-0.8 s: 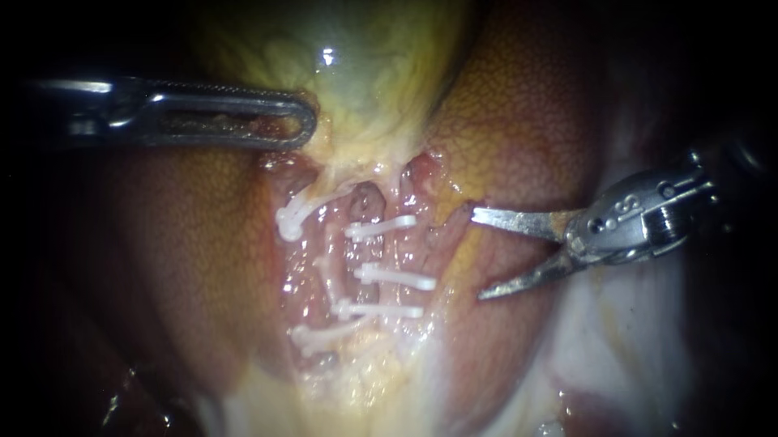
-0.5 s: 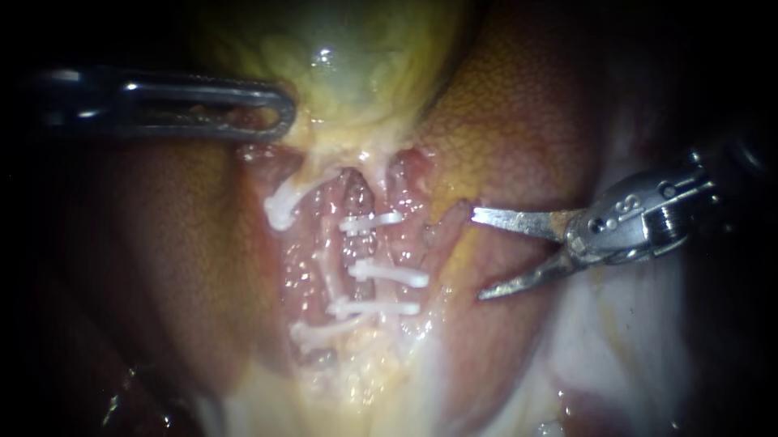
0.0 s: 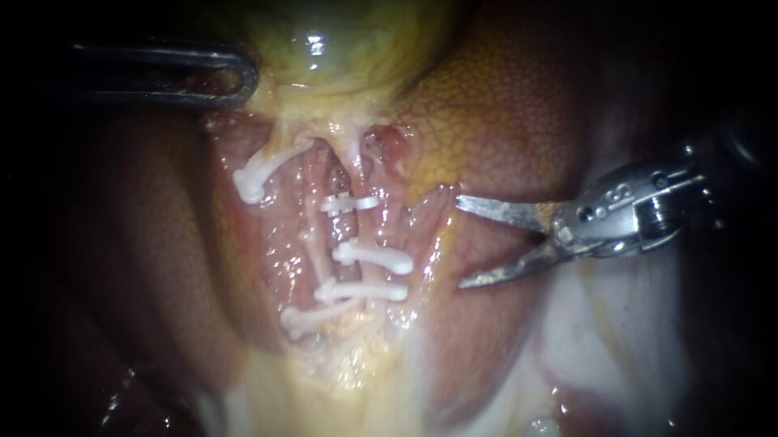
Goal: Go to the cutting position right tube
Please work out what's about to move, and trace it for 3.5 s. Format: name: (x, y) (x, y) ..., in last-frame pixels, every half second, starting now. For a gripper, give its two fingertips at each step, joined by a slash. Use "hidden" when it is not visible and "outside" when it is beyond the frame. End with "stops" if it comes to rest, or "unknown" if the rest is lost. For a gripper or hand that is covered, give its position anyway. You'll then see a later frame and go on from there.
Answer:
left gripper: (257, 78)/(252, 70) (260, 80)/(255, 73) (263, 85)/(258, 77) (266, 89)/(261, 81) stops
right gripper: (456, 202)/(459, 285) (424, 186)/(415, 254) (405, 204)/(388, 262) (386, 222)/(361, 271) (353, 233)/(341, 278) (311, 239)/(325, 284) (275, 243)/(311, 289) (266, 238)/(306, 289)

